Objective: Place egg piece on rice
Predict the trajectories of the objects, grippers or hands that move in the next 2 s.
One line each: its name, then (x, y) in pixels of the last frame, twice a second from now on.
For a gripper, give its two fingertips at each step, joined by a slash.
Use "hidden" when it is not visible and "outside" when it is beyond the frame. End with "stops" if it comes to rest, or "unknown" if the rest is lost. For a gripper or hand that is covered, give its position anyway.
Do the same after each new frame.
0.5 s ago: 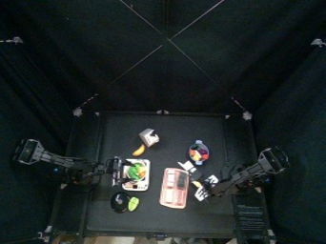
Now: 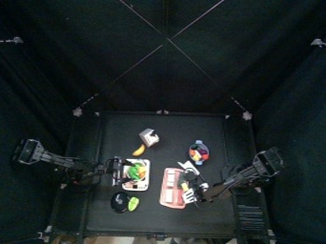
right gripper: (183, 188)/(188, 185) (178, 192)/(183, 190) (172, 195)/(178, 194) stops

